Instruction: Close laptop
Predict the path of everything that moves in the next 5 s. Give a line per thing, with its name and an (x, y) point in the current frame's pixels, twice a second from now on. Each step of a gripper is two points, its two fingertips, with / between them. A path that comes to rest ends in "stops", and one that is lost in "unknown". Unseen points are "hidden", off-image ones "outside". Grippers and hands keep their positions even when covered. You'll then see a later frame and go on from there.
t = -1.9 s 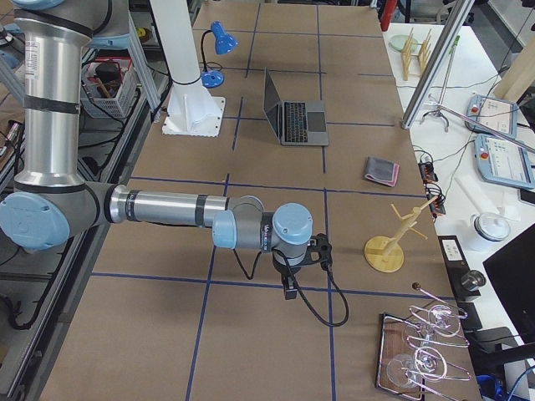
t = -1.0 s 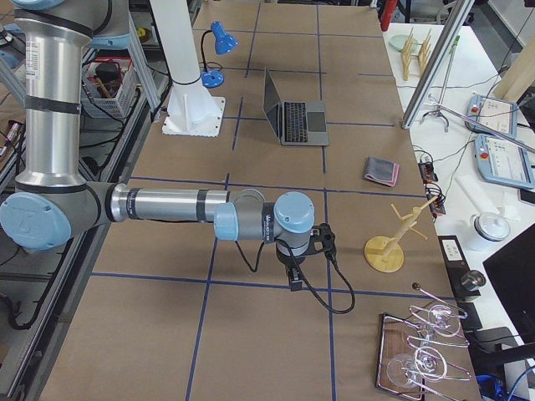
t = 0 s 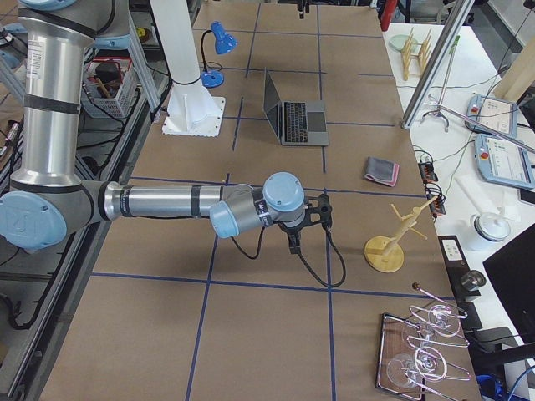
robot's left gripper: (308, 19)/(302, 23) (299, 36)/(295, 39) (291, 50)/(289, 51) (281, 61)/(280, 61) (275, 65)/(275, 65) (269, 70)/(269, 70) (261, 71)/(261, 71) (259, 73)/(259, 73) (259, 73)/(259, 73) (260, 73)/(260, 73) (264, 73)/(264, 73)
robot's right gripper: (294, 217)/(297, 245) (288, 182)/(288, 207) (270, 152)/(270, 172) (251, 144)/(252, 152) (238, 142)/(239, 144) (238, 129)/(238, 129) (242, 119)/(242, 119) (251, 118)/(251, 118) (258, 115)/(258, 115) (265, 113)/(265, 113) (270, 111)/(270, 111)

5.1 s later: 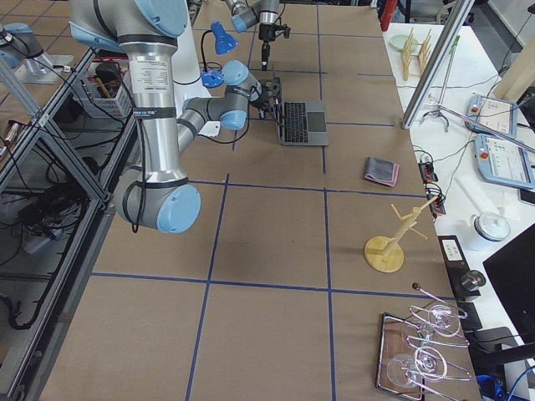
grey laptop: (294, 114) (296, 114) (298, 114) (299, 114) (302, 114) (303, 116) (303, 119) (303, 121) stops
robot's left gripper: (265, 74)/(265, 74) (271, 73)/(271, 73) (281, 69)/(281, 69) (289, 73)/(289, 73) (295, 78)/(295, 78) (302, 85)/(302, 85) (311, 98)/(311, 98) (315, 102)/(315, 102) (317, 89)/(318, 91) (318, 55)/(318, 63) (324, 16)/(319, 26)
robot's right gripper: (271, 111)/(271, 111) (275, 108)/(275, 108) (279, 110)/(279, 110) (289, 110)/(289, 111) (305, 112)/(305, 112) (318, 118)/(318, 119) (324, 131)/(324, 131) (326, 132)/(326, 132) (333, 128)/(331, 136) (343, 145)/(343, 163) (349, 188)/(354, 211)

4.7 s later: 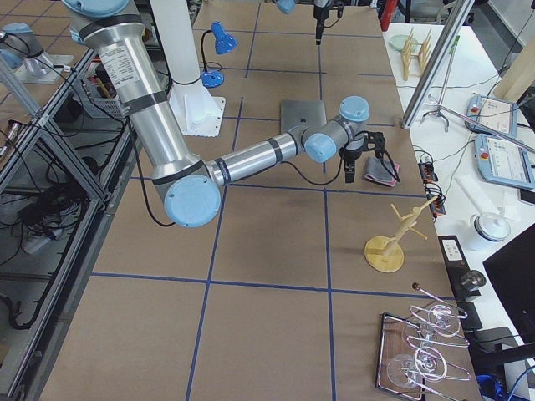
robot's left gripper: (320, 39)/(318, 48) (324, 3)/(319, 13) outside outside/(298, 2) outside/(293, 3) stops
robot's right gripper: (347, 161)/(348, 181) (346, 210)/(354, 235) (323, 248)/(330, 277) (320, 251)/(326, 281) (318, 252)/(324, 281) stops

